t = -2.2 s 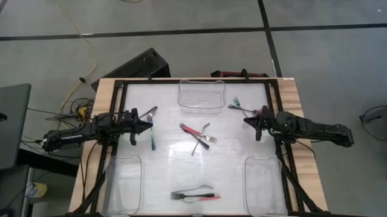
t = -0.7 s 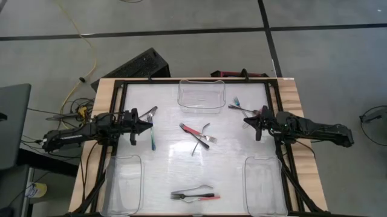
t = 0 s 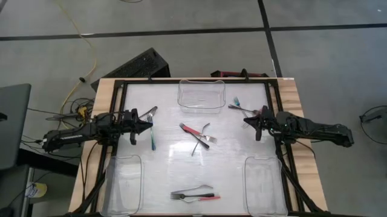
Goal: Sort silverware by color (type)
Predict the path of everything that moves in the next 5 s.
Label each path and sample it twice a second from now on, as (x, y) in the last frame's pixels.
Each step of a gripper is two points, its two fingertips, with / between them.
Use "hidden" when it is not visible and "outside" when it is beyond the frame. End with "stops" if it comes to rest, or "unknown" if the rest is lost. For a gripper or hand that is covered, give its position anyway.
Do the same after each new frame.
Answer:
robot's left gripper: (153, 125)/(153, 125) (151, 114)/(151, 114) (156, 108)/(156, 108) (168, 107)/(169, 109) (170, 105)/(172, 111) stops
robot's right gripper: (243, 120)/(244, 119) (244, 115)/(244, 115) (244, 103)/(244, 102) (244, 103)/(244, 102) (245, 113)/(249, 109) (251, 111)/(254, 106) (250, 110)/(253, 105) (246, 114)/(252, 111) (247, 117)/(255, 117) (243, 118)/(249, 115) (237, 127)/(240, 121)

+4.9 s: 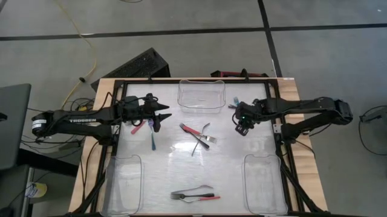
robot's right gripper: (239, 122)/(243, 116) (238, 133)/(240, 125) (238, 124)/(240, 116) (249, 112)/(252, 104) (252, 113)/(256, 106) (251, 112)/(255, 104) (249, 114)/(252, 106) (248, 115)/(249, 113) (252, 105)/(252, 105) (247, 116)/(252, 110) (250, 119)/(255, 112)

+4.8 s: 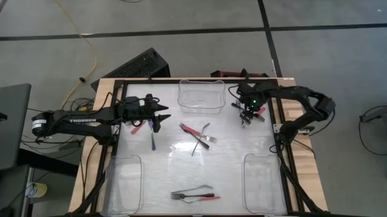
black fork: (248, 112) (247, 113) (250, 94) (219, 89) (200, 88) (201, 93) (202, 96) (203, 99) stops
robot's left gripper: (169, 108)/(171, 114) (169, 108)/(171, 114) (169, 108)/(171, 114) (170, 110)/(172, 116) (168, 115)/(170, 120) (165, 119)/(167, 124) (161, 117)/(164, 122) (146, 120)/(151, 121) (148, 128)/(154, 129) (150, 131)/(155, 132) (153, 130)/(153, 130)
robot's right gripper: (249, 116)/(255, 110) (251, 116)/(252, 115) (251, 100)/(252, 100) (218, 87)/(218, 87) (205, 92)/(205, 92) (207, 96)/(207, 91) (215, 100)/(217, 92) (219, 110)/(222, 102) (223, 115)/(225, 108) (224, 117)/(226, 109) (222, 116)/(222, 107)

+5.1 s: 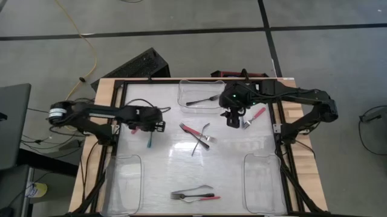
iridescent blue fork: (152, 129) (149, 134) (141, 154) (134, 164) (128, 175) (128, 181) stops
robot's left gripper: (154, 127)/(154, 127) (151, 132)/(151, 132) (144, 161)/(144, 161) (129, 180)/(129, 180) (128, 177)/(128, 177) (120, 177)/(126, 180) (150, 160)/(154, 166) (175, 138)/(177, 146) (182, 129)/(185, 135) (180, 122)/(184, 127) (169, 115)/(172, 121)
robot's right gripper: (220, 116)/(221, 107) (211, 128)/(213, 121) (202, 144)/(205, 137) (204, 142)/(205, 133) (207, 144)/(208, 135) (210, 150)/(211, 141) (214, 155)/(214, 146) (223, 156)/(225, 148) (242, 137)/(243, 131) (254, 124)/(253, 118) (253, 122)/(250, 117)

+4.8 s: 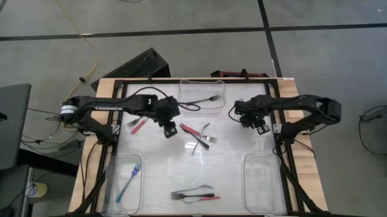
red-handled fork: hidden hidden (256, 116) (254, 134) (259, 170) (265, 185) (263, 183) stops
robot's left gripper: (172, 118)/(175, 125) (163, 112)/(166, 119) (156, 104)/(159, 111) (162, 101)/(165, 108) (165, 109)/(165, 117) (169, 106)/(170, 114) (168, 107)/(169, 114) (166, 105)/(168, 111) (180, 124)/(180, 131) (198, 136)/(195, 142) (198, 141)/(196, 145)
robot's right gripper: (257, 123)/(255, 117) (252, 124)/(249, 118) (253, 121)/(253, 121) (236, 120)/(237, 120) (251, 159)/(251, 159) (256, 174)/(257, 173) (256, 172)/(260, 169) (248, 149)/(254, 144) (240, 133)/(244, 128) stops

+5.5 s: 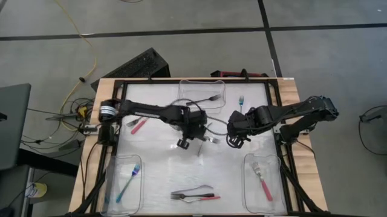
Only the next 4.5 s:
black fork: (188, 132) (193, 111) (197, 90) (197, 87) hidden hidden hidden hidden (206, 95) (205, 81)
robot's left gripper: (196, 136)/(196, 136) (207, 98)/(207, 98) (204, 70)/(204, 70) (204, 87)/(204, 88) (206, 94)/(205, 94) (209, 102)/(209, 102) (209, 102)/(208, 103) (209, 102)/(208, 102) (207, 98)/(205, 102) (192, 87)/(195, 92)
robot's right gripper: (237, 131)/(241, 126) (234, 129)/(238, 124) (232, 129)/(236, 124) (232, 128)/(236, 122) (227, 125)/(232, 121) (218, 107)/(222, 105) (212, 110)/(216, 108) (211, 109)/(212, 108) (212, 108)/(212, 108) (220, 95)/(220, 95)

